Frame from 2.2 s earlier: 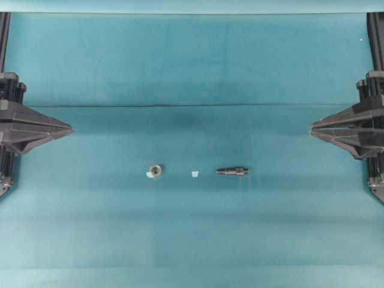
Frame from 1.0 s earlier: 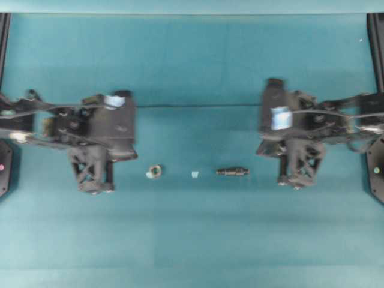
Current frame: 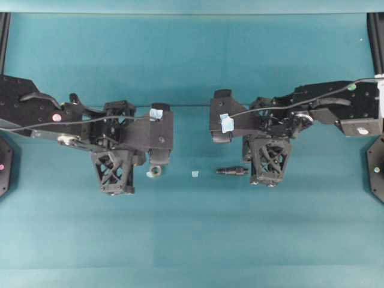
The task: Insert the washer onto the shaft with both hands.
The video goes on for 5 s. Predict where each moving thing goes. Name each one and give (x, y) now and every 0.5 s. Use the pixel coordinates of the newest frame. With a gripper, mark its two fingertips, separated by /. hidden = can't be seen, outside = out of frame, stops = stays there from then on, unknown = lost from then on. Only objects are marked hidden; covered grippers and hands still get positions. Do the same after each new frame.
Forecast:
robot's left gripper: (150, 160)/(150, 161) (159, 150)/(158, 175) (159, 149)/(159, 185) (161, 153)/(160, 188) (163, 155)/(162, 189) stops
robot's right gripper: (245, 160)/(245, 159) (237, 175)/(235, 139) (236, 183)/(235, 147) (245, 186)/(245, 152) (243, 187)/(243, 153) (239, 187)/(239, 153) stops

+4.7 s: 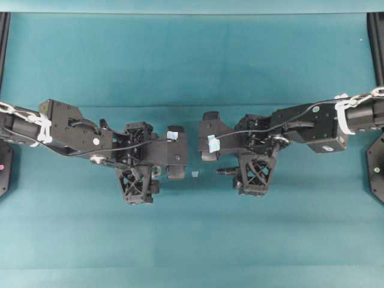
silver metal washer: (155, 170) (155, 170) (155, 170) (154, 171) hidden hidden (163, 163) (165, 160) (169, 159) (173, 160) (182, 163)
dark metal shaft: (233, 171) (233, 171) (233, 171) (232, 170) (232, 172) (231, 176) (229, 175) (227, 169) (229, 172) (228, 170) (225, 169)
robot's left gripper: (164, 157)/(164, 188) (164, 158)/(164, 188) (164, 166)/(164, 179) (161, 166)/(161, 180) (162, 166)/(161, 180) (163, 165)/(163, 178) (173, 157)/(173, 172) (170, 152)/(170, 167) (174, 149)/(174, 165) (177, 151)/(177, 166) (187, 153)/(187, 169)
robot's right gripper: (239, 189)/(239, 155) (239, 189)/(239, 155) (240, 181)/(240, 164) (242, 175)/(242, 169) (242, 175)/(241, 171) (242, 177)/(242, 173) (236, 178)/(236, 174) (234, 172)/(234, 168) (236, 178)/(236, 174) (235, 175)/(235, 171) (230, 174)/(231, 170)

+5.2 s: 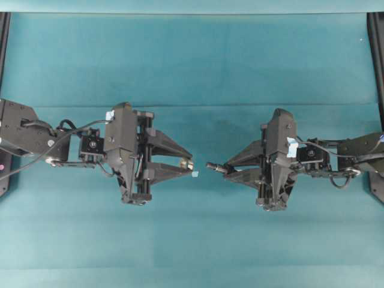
silver metal washer: (187, 164) (193, 165) (196, 165) (197, 165) (200, 167) (205, 167) (207, 167) (210, 167) stops
dark metal shaft: (223, 169) (220, 168) (216, 171) stops
robot's left gripper: (191, 154)/(191, 170) (198, 156)/(198, 171) (201, 155)/(201, 171) (202, 156)/(202, 171) (205, 156)/(205, 172) (209, 158)/(209, 173) (213, 159)/(213, 174) (214, 158)/(215, 174) (220, 159)/(221, 174) (219, 160)/(220, 175) (218, 152)/(219, 183)
robot's right gripper: (229, 175)/(230, 171) (227, 174)/(227, 170) (225, 178)/(225, 174) (223, 177)/(223, 173) (223, 178)/(223, 174) (221, 177)/(222, 173) stops

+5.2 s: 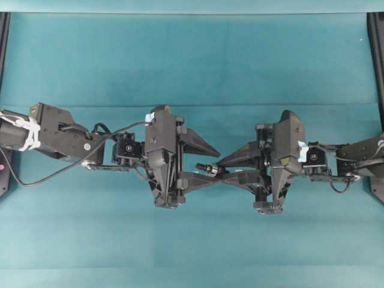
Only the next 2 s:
robot's left gripper: (220, 152)/(221, 182) (205, 150)/(206, 180) (161, 148)/(161, 178) (149, 150)/(148, 179) (148, 150)/(148, 179)

